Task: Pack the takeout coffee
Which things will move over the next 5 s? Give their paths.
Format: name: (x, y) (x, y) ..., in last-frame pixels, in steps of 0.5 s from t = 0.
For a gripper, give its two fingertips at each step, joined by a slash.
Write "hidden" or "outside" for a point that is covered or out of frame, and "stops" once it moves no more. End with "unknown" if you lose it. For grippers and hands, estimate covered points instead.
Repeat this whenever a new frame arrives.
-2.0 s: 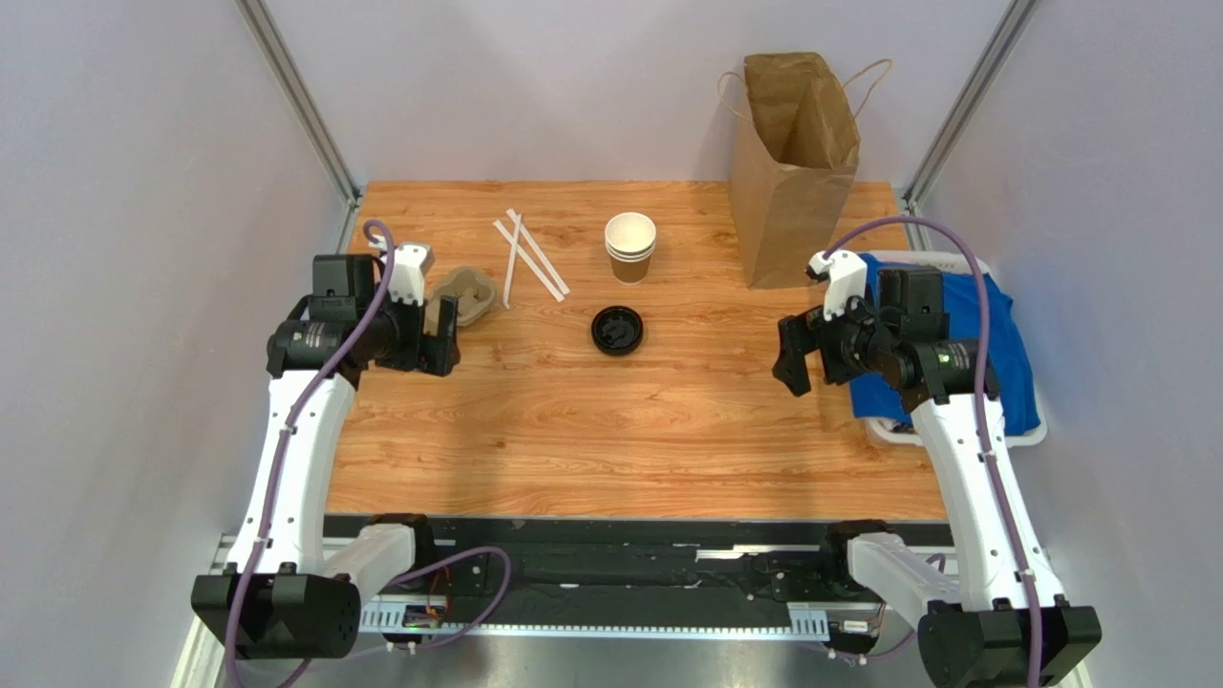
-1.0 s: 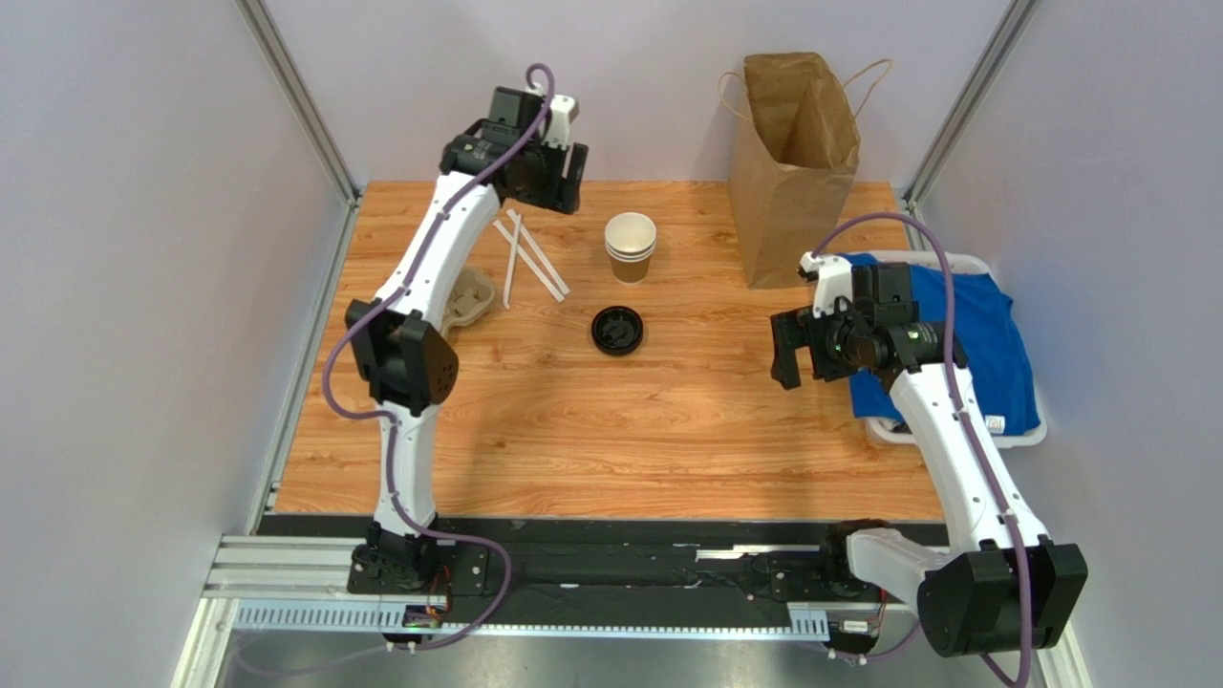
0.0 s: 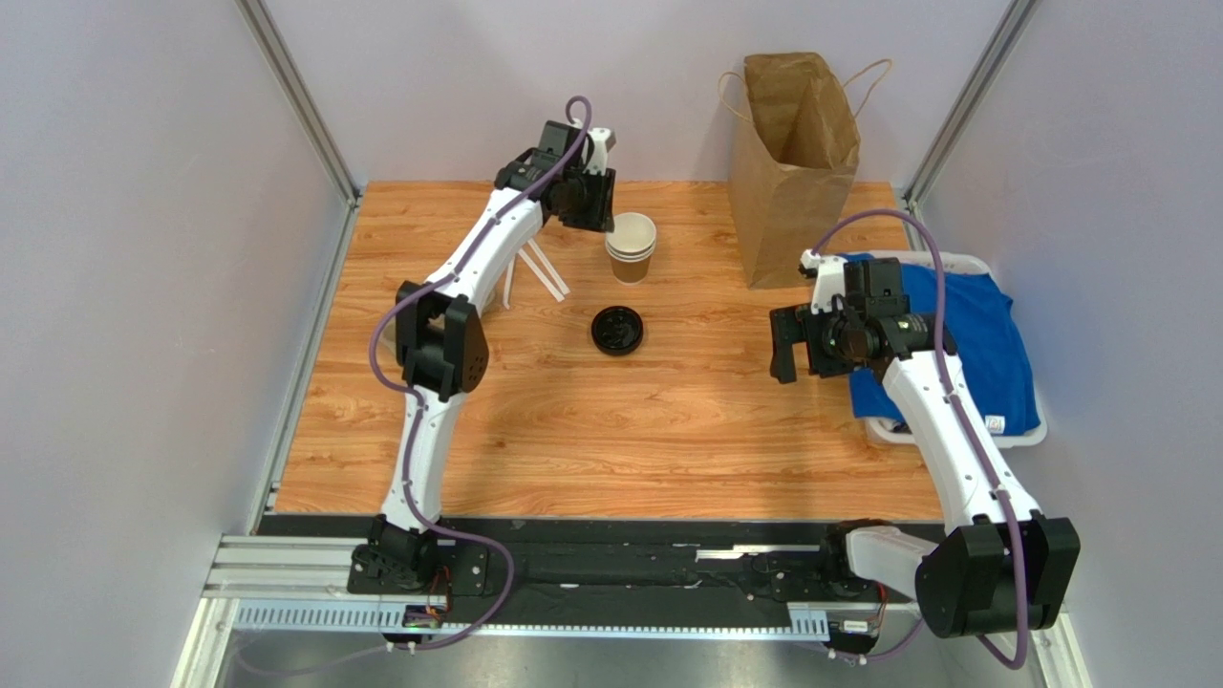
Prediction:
brown paper cup: (631, 243) (628, 248) (629, 247) (631, 230) (631, 169) (601, 321) (596, 388) (605, 399) stops
robot's left gripper: (601, 226)/(614, 228) (606, 235)/(612, 235) (609, 234)/(609, 234) (611, 223)/(611, 223) (609, 157)/(609, 157) (587, 285)/(587, 285) (585, 368)/(585, 368) (592, 375)/(592, 375) (589, 379)/(607, 398) (616, 294)/(638, 313) (623, 331)/(640, 344)

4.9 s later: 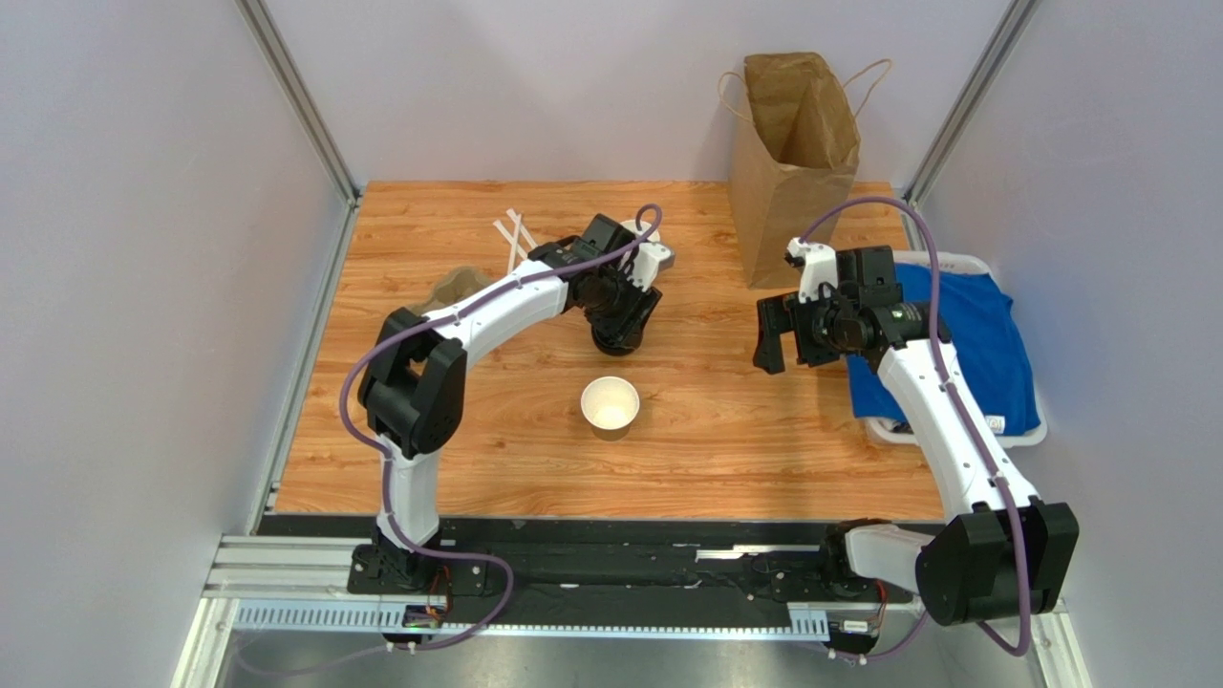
robot's right gripper: (756, 361)/(806, 348) (757, 361)/(807, 348) (757, 361)/(807, 348) (757, 362)/(807, 349) (757, 362)/(807, 349) (757, 362)/(807, 349) (756, 362)/(806, 349) (740, 365)/(787, 349) (705, 354)/(746, 339) (677, 334)/(702, 332) (665, 327)/(682, 329)

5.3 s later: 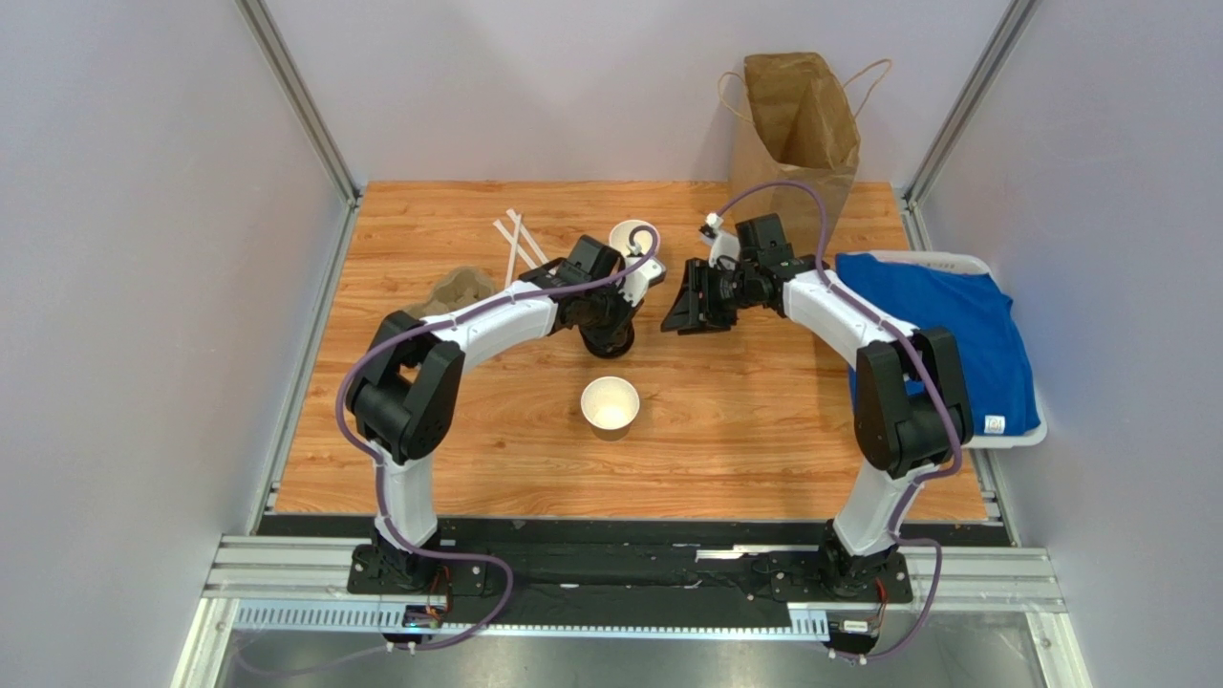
black cup lid: (606, 331) (610, 329) (609, 329) (607, 331) (604, 331) (605, 331) (604, 329) (603, 325) (602, 310) (611, 280) (644, 283)
robot's left gripper: (622, 340)/(622, 340) (624, 337)/(624, 338) (623, 340)/(623, 340) (622, 342)/(622, 342) (621, 343)/(621, 344) (621, 343)/(621, 343) (617, 340)/(620, 344) (612, 330)/(623, 343) (586, 301)/(600, 312) (549, 291)/(561, 296) (592, 323)/(602, 328)
robot's right gripper: (662, 327)/(677, 330) (652, 330)/(664, 334) (634, 319)/(644, 324) (625, 310)/(633, 314) (622, 313)/(629, 316) (620, 313)/(625, 316) (622, 313)/(622, 313) (619, 309)/(619, 309) (618, 303)/(618, 303) (628, 267)/(628, 267) (670, 272)/(670, 272)

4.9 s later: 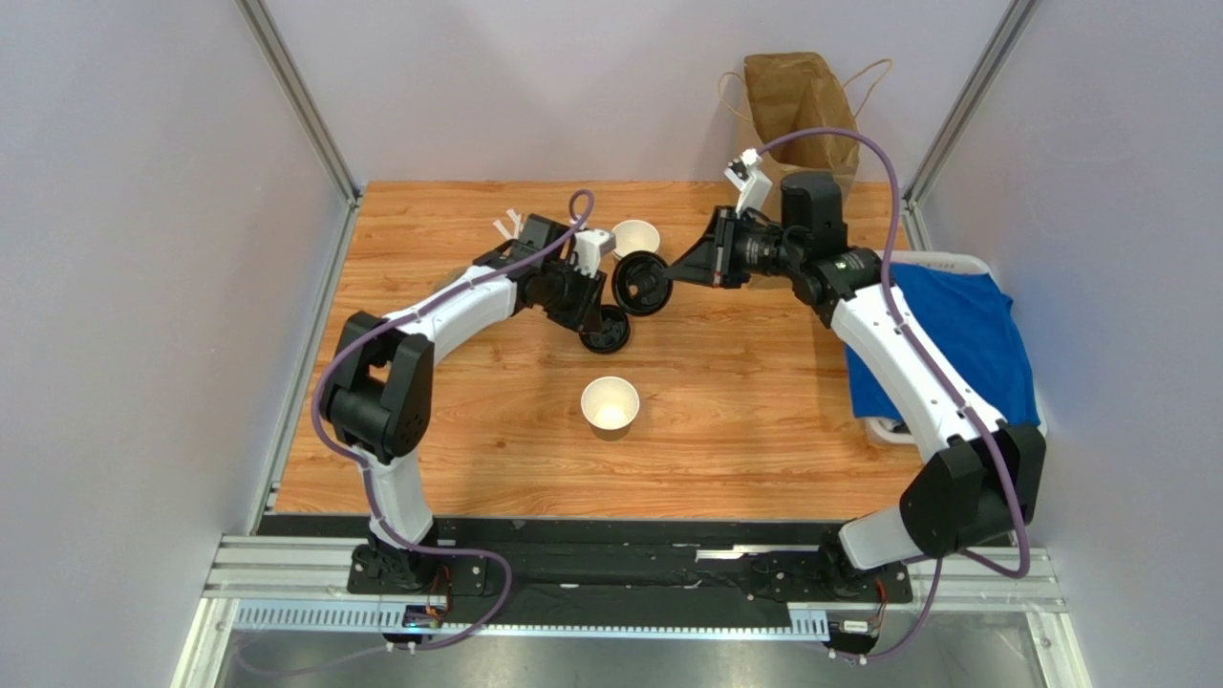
black cup lid: (642, 283) (655, 287) (659, 287) (659, 290) (653, 302) (641, 321) (646, 333) (639, 383) (633, 400) stops
stack of black lids: (604, 331) (604, 331) (561, 361) (457, 398) (401, 409) stops
robot's left gripper: (590, 324)/(599, 329) (597, 327)/(607, 333) (546, 368)/(555, 374) (429, 411)/(440, 416) (396, 401)/(410, 407) (455, 316)/(480, 332) (523, 294)/(543, 307) (566, 338)/(583, 353) (596, 352)/(607, 367) (610, 368)/(617, 378) (611, 379)/(617, 388)
robot's right gripper: (668, 273)/(668, 273) (681, 276)/(682, 276) (685, 276)/(685, 276) (685, 280)/(685, 280) (678, 290)/(678, 290) (663, 313)/(663, 313) (662, 361)/(662, 361) (659, 406)/(659, 406) (652, 429)/(652, 429) stops

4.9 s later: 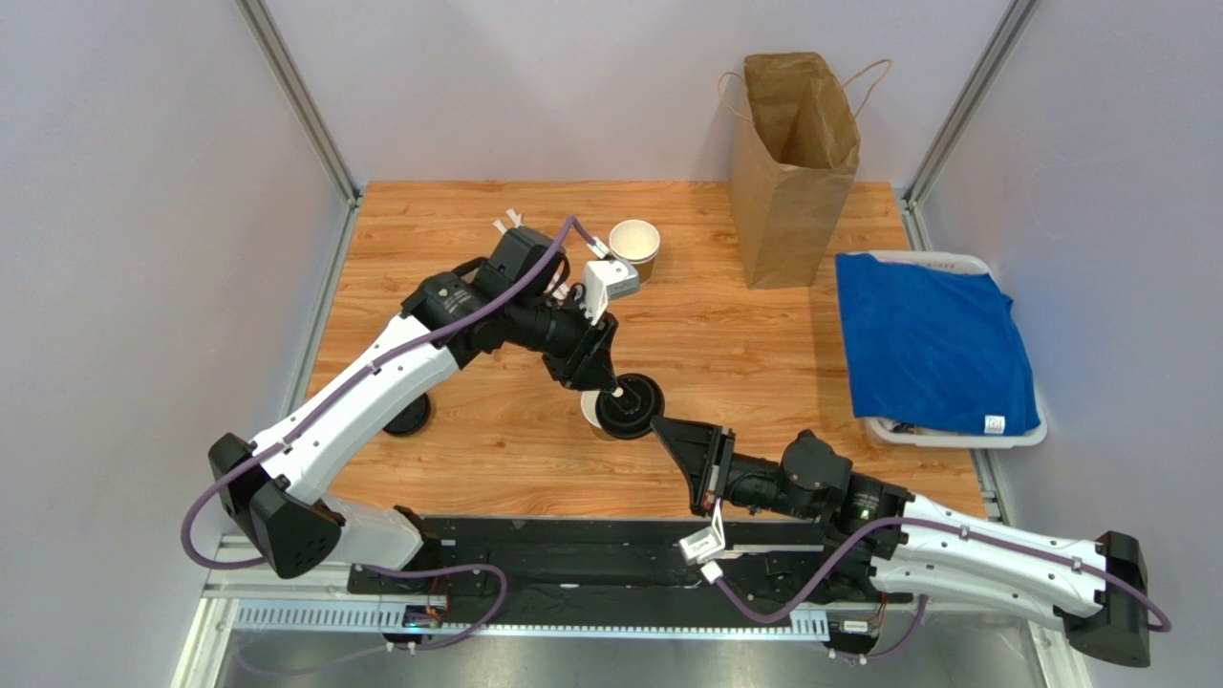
black cup lid: (629, 405) (629, 409) (617, 406) (599, 399) (610, 396) stops
robot's left gripper: (611, 379)/(617, 388) (617, 390)/(617, 390) (605, 381)/(605, 381) (583, 377)/(583, 377) (600, 377)/(600, 377) (601, 380)/(601, 380) (595, 384)/(595, 384) (598, 382)/(598, 382) (599, 383)/(599, 383) (588, 369)/(605, 389) (574, 377)/(596, 392)
robot's right gripper: (652, 427)/(651, 427) (649, 429)/(649, 428) (672, 446)/(662, 411) (690, 442)/(719, 383) (682, 422)/(720, 410) (674, 417)/(708, 410) (674, 418)/(707, 410) (673, 419)/(706, 410) (673, 419)/(706, 410) (670, 414)/(701, 406) (639, 396)/(649, 395)

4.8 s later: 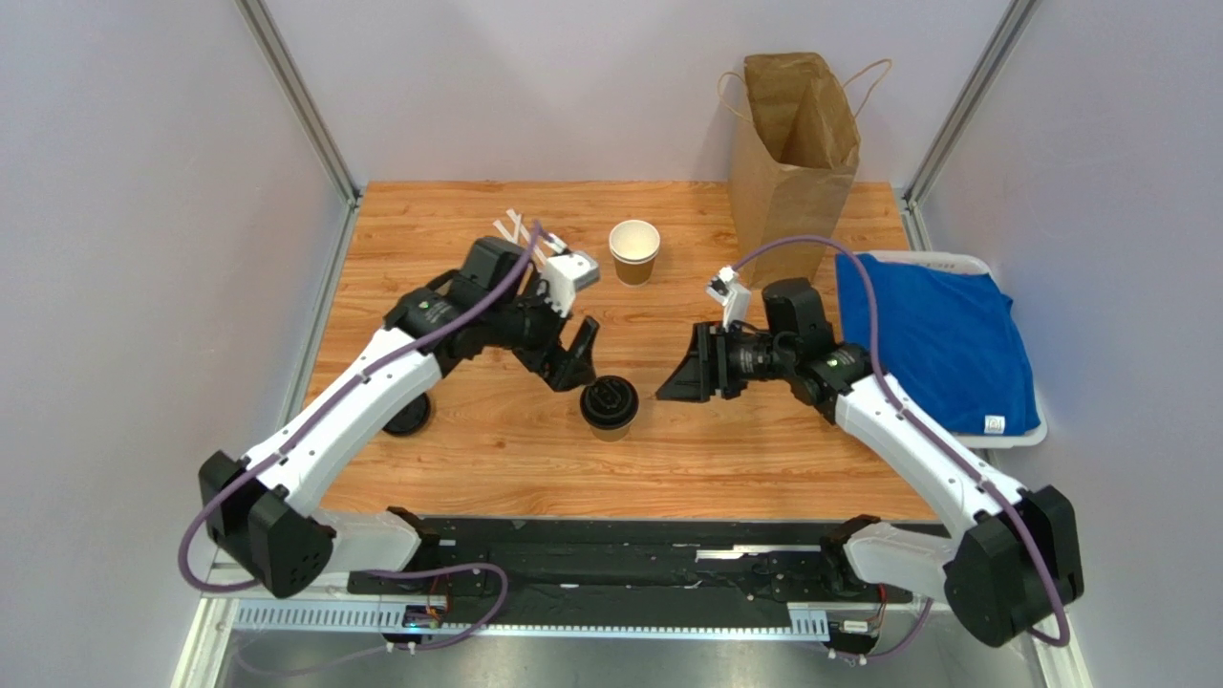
robot's left gripper: (564, 348)/(596, 380) (597, 396)/(601, 397) (605, 401)/(606, 401) (604, 406)/(604, 406) (605, 407)/(605, 407) (605, 407)/(605, 407) (606, 408)/(606, 408) (610, 399)/(610, 399) (615, 406)/(615, 406) (613, 419)/(613, 419) (613, 416)/(613, 416)
robot's right gripper: (656, 395)/(674, 391) (614, 392)/(619, 393) (607, 408)/(608, 408) stops

